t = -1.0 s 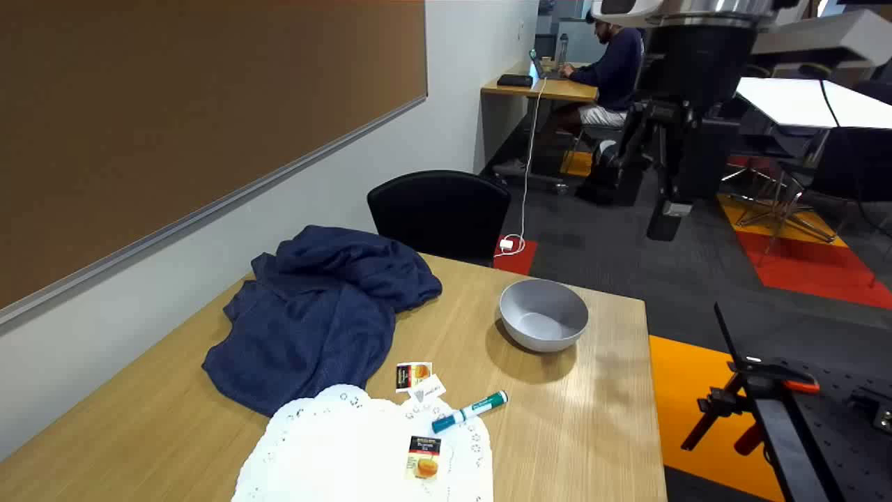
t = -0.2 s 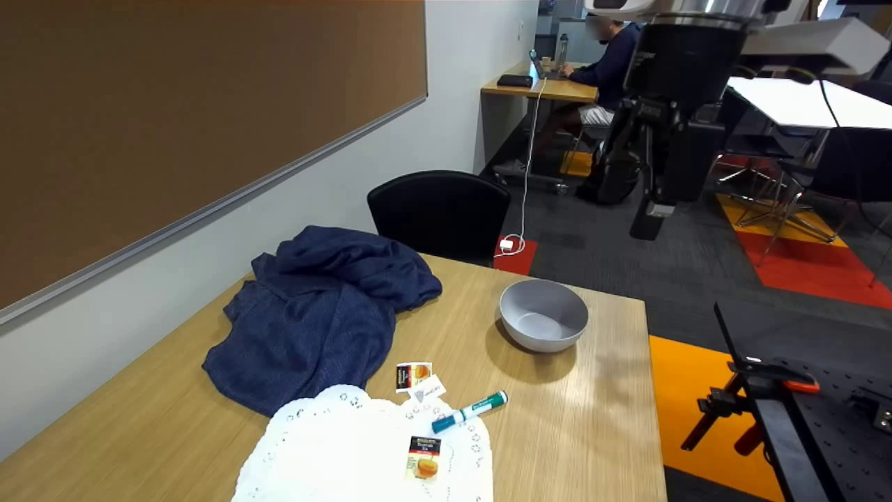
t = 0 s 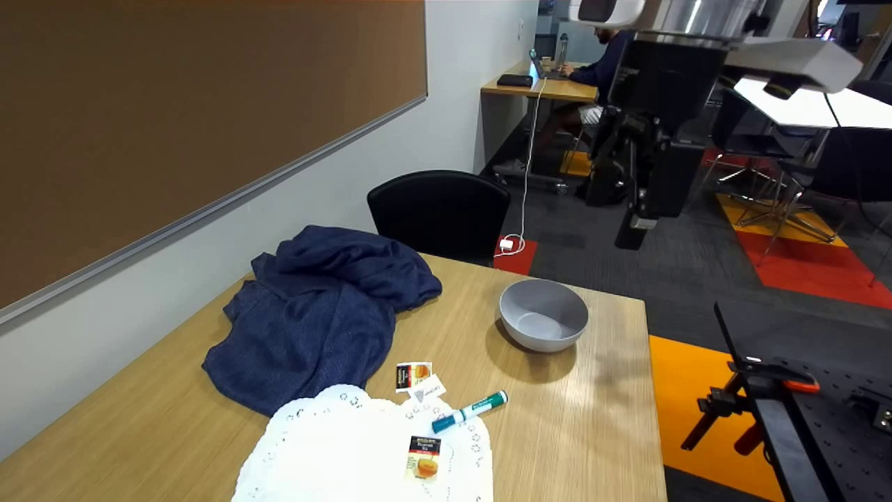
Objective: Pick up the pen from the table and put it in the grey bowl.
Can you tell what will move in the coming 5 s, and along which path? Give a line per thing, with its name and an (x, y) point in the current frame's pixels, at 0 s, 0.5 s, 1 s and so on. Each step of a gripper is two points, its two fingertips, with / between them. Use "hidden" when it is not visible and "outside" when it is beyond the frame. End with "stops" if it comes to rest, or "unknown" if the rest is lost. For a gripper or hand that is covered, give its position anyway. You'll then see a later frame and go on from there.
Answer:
gripper: (592, 206)/(622, 245) (550, 249)/(580, 297) (513, 288)/(538, 338) (495, 319)/(515, 367) (474, 338)/(491, 383) (468, 367)/(487, 413) (466, 364)/(484, 410) (462, 362)/(483, 409) (462, 380)/(481, 422) (460, 403)/(467, 419) (452, 409)/(456, 420)

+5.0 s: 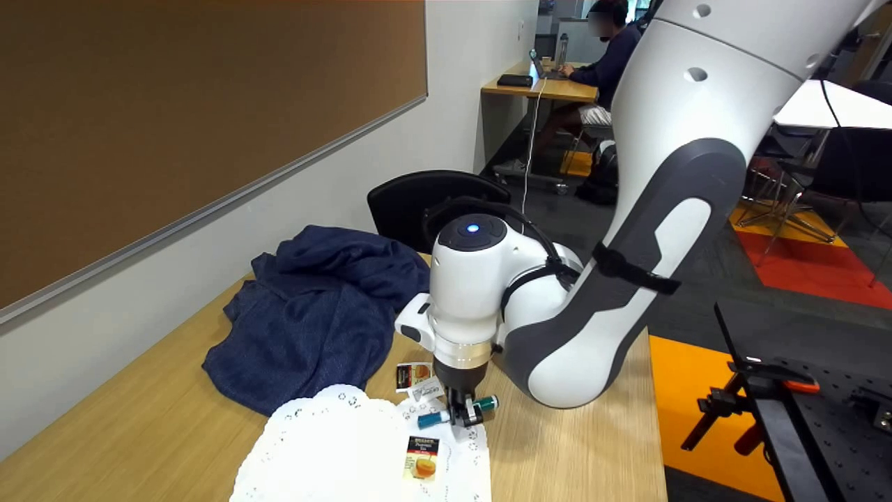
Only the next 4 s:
green and white marker pen: (457, 411) (458, 390) (484, 347) (510, 302) (524, 279) (537, 288) (540, 301) (540, 314) (541, 325)
gripper: (452, 409)/(456, 420) (451, 389)/(453, 400) (474, 341)/(474, 351) (507, 297)/(504, 306) (520, 273)/(517, 280) (534, 283)/(529, 289) (540, 287)/(533, 294) (537, 280)/(517, 302) (524, 257)/(501, 288)

